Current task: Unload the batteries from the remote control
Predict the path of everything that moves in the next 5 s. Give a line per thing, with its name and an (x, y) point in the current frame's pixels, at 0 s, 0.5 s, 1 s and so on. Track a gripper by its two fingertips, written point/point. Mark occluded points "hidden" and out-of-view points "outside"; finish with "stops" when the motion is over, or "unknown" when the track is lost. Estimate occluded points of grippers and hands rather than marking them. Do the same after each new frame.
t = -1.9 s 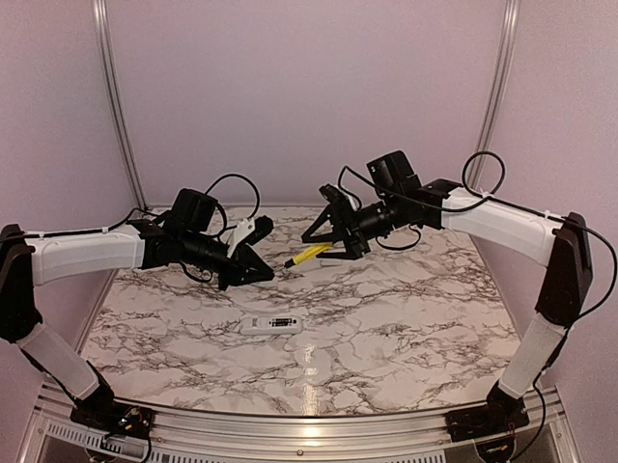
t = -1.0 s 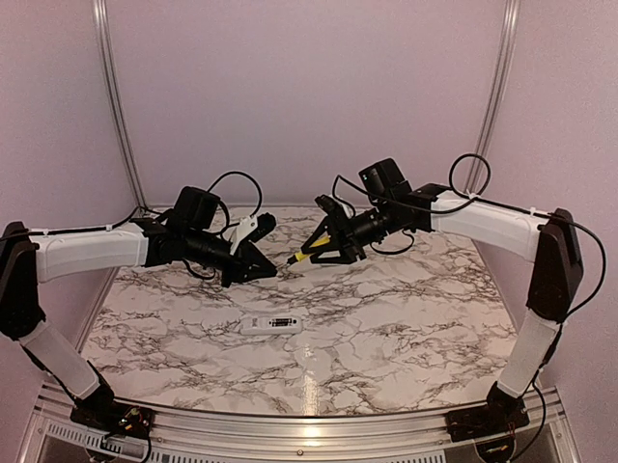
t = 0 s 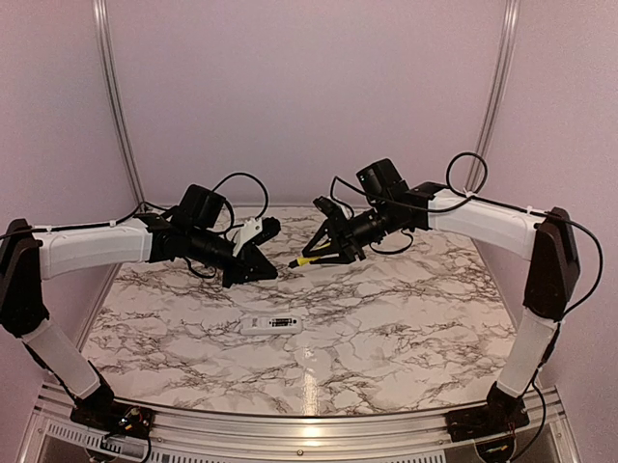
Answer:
yellow-handled screwdriver: (306, 259) (305, 259) (305, 259) (303, 260) (306, 263) (309, 264) (318, 262) (326, 265) (330, 267) (335, 269) (338, 271)
robot's left gripper: (276, 274)/(276, 276) (275, 275)/(276, 276) (275, 275)/(275, 277) (274, 276)/(274, 278) (274, 267)/(275, 284) (260, 248)/(267, 283) (226, 223)/(251, 243) (219, 225)/(242, 251) (220, 268)/(233, 302) (235, 297)/(238, 329) (247, 304)/(247, 333)
robot's right gripper: (305, 254)/(311, 260) (305, 256)/(311, 262) (306, 256)/(311, 261) (307, 259)/(310, 262) (307, 259)/(310, 262) (312, 264)/(316, 267) (320, 260)/(324, 262) (328, 265)/(332, 266) (333, 269)/(337, 270) (337, 268)/(341, 269) (339, 271)/(343, 272)

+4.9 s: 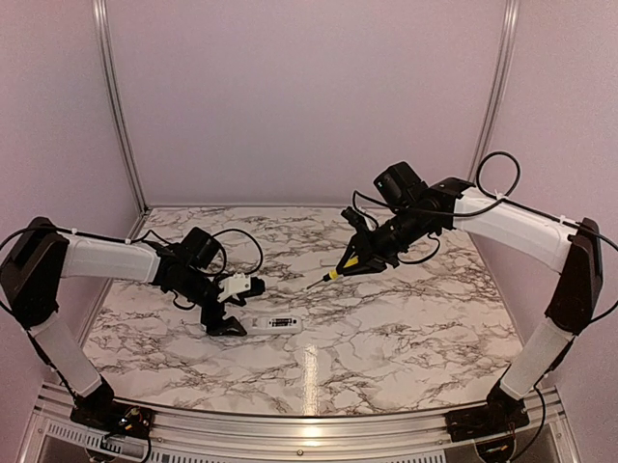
yellow-handled screwdriver: (338, 271) (338, 271) (338, 272) (338, 272) (340, 274) (341, 272) (342, 271) (348, 266) stops
white remote control: (271, 325) (271, 325) (271, 325) (271, 325) (275, 322) (277, 302) (270, 282) (264, 263) (251, 243) (247, 236) (269, 262)
small black battery: (281, 324) (281, 324) (281, 324) (281, 324) (284, 321) (285, 298) (277, 277) (270, 257) (256, 237) (252, 229) (274, 255)
small black battery: (281, 320) (281, 320) (281, 320) (281, 320) (284, 317) (285, 294) (275, 273) (268, 254) (253, 234) (249, 226) (272, 252)
robot's left gripper: (244, 304)/(245, 334) (250, 313)/(250, 341) (254, 315)/(253, 338) (256, 320)/(255, 336) (257, 320)/(257, 335) (258, 303)/(262, 319) (246, 284)/(255, 299) (241, 268)/(251, 282) (230, 249)/(242, 262) (226, 246)/(239, 258) (247, 272)/(259, 284)
robot's right gripper: (339, 270)/(343, 272) (339, 271)/(343, 272) (339, 272)/(343, 273) (339, 273)/(343, 274) (341, 273)/(345, 274) (341, 271)/(346, 272) (342, 271)/(347, 272) (348, 264)/(352, 265) stops

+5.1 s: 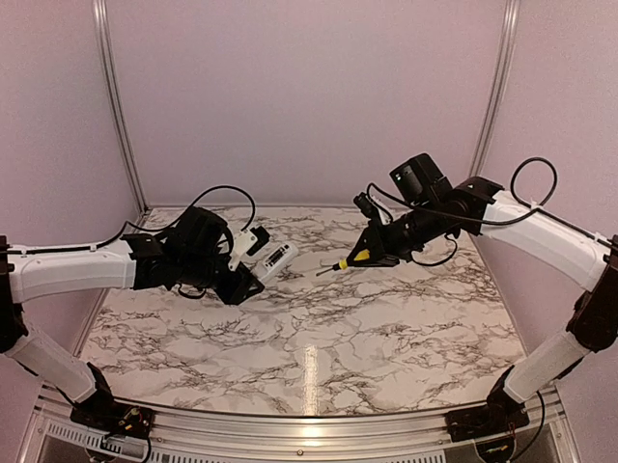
yellow-handled screwdriver: (349, 262) (339, 254) (340, 265) (342, 270) (344, 271) (345, 270) (345, 271) (344, 273) (344, 274) (341, 279) (340, 284)
white remote control: (271, 265) (288, 290) (295, 295) (299, 298) (301, 295) (301, 296) (301, 296) (301, 296) (301, 299) (296, 306) (294, 309)
small black battery: (277, 258) (294, 283) (303, 289) (307, 292) (309, 289) (309, 290) (309, 290) (309, 291) (309, 294) (304, 301) (302, 304)
small black battery: (274, 256) (292, 279) (301, 286) (305, 288) (307, 286) (307, 287) (307, 287) (307, 288) (307, 291) (303, 297) (301, 300)
robot's left gripper: (250, 276)/(262, 288) (265, 296)/(277, 311) (272, 301)/(283, 318) (275, 301)/(286, 318) (277, 299)/(288, 316) (277, 299)/(288, 316) (277, 299)/(288, 316) (277, 299)/(287, 316) (277, 300)/(287, 318) (273, 303)/(281, 322) (271, 306)/(279, 325)
robot's right gripper: (348, 262)/(353, 263) (338, 255)/(343, 255) (339, 266)/(343, 265) (342, 271)/(346, 271) (343, 272)/(348, 271) (345, 271)/(350, 271) (345, 271)/(350, 270) (343, 273)/(348, 273) (343, 275)/(348, 275) (340, 280)/(345, 279) (339, 285)/(344, 285)

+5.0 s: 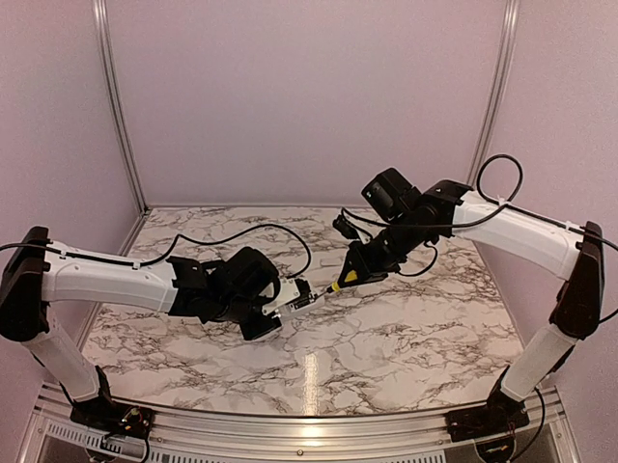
yellow-handled screwdriver: (340, 284) (338, 284) (333, 286) (330, 287) (330, 287) (334, 294) (345, 300) (339, 289) (330, 293) (326, 297) (325, 303)
small black battery: (302, 304) (299, 306) (299, 303) (302, 298) (302, 298) (304, 296) (303, 306) (303, 312) (303, 310) (306, 308) (304, 316)
robot's right gripper: (339, 285)/(344, 285) (337, 287)/(341, 286) (333, 288)/(337, 287) (329, 287)/(333, 287) (330, 286)/(334, 287) (333, 295)/(337, 296) (344, 301)/(348, 301) (340, 286)/(343, 287) (329, 292)/(331, 294) (325, 297)/(327, 298) (326, 302)/(328, 303)

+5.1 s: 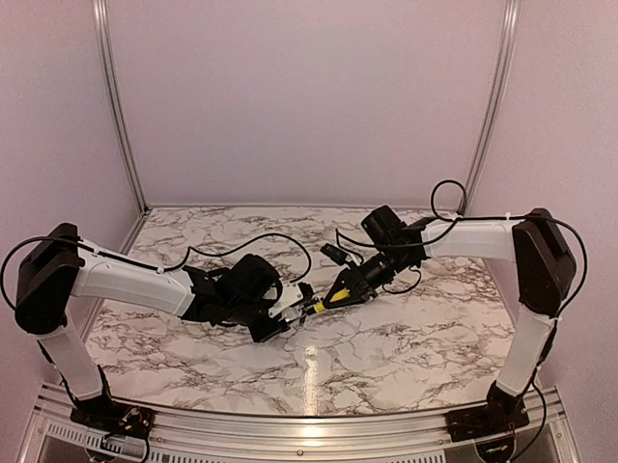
yellow-handled screwdriver: (325, 304) (324, 301) (327, 294) (335, 283) (347, 270) (356, 261) (356, 262) (351, 271) stops
white remote control: (300, 312) (302, 309) (301, 309) (302, 308) (302, 308) (304, 307) (308, 303) (320, 294) stops
small black battery: (303, 318) (305, 347) stops
small black battery: (306, 304) (308, 302) (308, 302) (307, 301) (307, 300) (307, 299) (311, 294) (323, 285) stops
robot's left gripper: (279, 311)/(287, 328) (283, 309)/(291, 326) (281, 309)/(290, 326) (276, 313)/(285, 329) (275, 313)/(286, 327) (281, 317)/(294, 328) (287, 317)/(301, 325) (299, 309)/(313, 317) (301, 304)/(316, 313) stops
robot's right gripper: (325, 304)/(327, 305) (324, 304)/(326, 305) (326, 300)/(329, 301) (334, 281)/(338, 282) (348, 266)/(352, 267) (356, 260)/(360, 261) (355, 262)/(359, 264) (349, 272)/(354, 274) stops

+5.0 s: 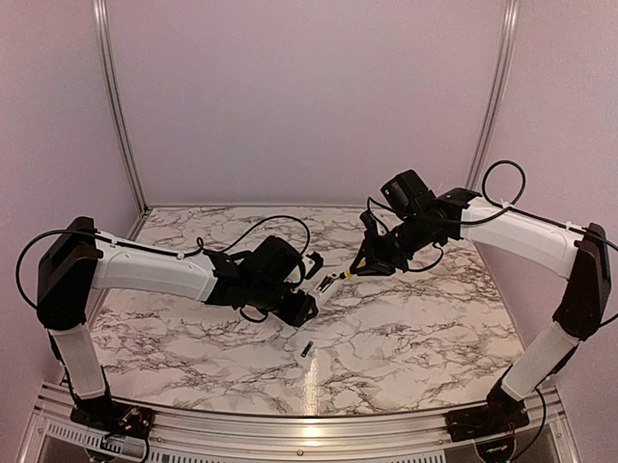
yellow-handled screwdriver: (351, 271) (349, 273) (348, 273) (347, 272) (347, 272) (347, 275) (347, 283) (347, 291) stops
white remote control: (322, 291) (321, 291) (320, 290) (319, 288) (319, 287) (319, 289) (322, 296) (323, 305) (324, 310) stops
small black battery: (324, 283) (324, 283) (323, 281) (323, 279) (322, 278) (322, 280) (323, 288) (326, 298) (327, 302) stops
robot's left gripper: (301, 304)/(316, 313) (300, 304)/(314, 315) (299, 302)/(314, 313) (299, 299)/(313, 310) (298, 297)/(312, 309) (297, 296)/(311, 309) (299, 303)/(313, 315) (300, 312)/(313, 324) (301, 315)/(313, 327) (301, 320)/(314, 331) (302, 321)/(315, 333)
robot's right gripper: (351, 271)/(356, 273) (348, 274)/(353, 275) (347, 274)/(352, 275) (346, 272)/(351, 274) (345, 273)/(349, 275) (344, 274)/(349, 275) (345, 283)/(350, 284) (346, 294)/(350, 296) stops

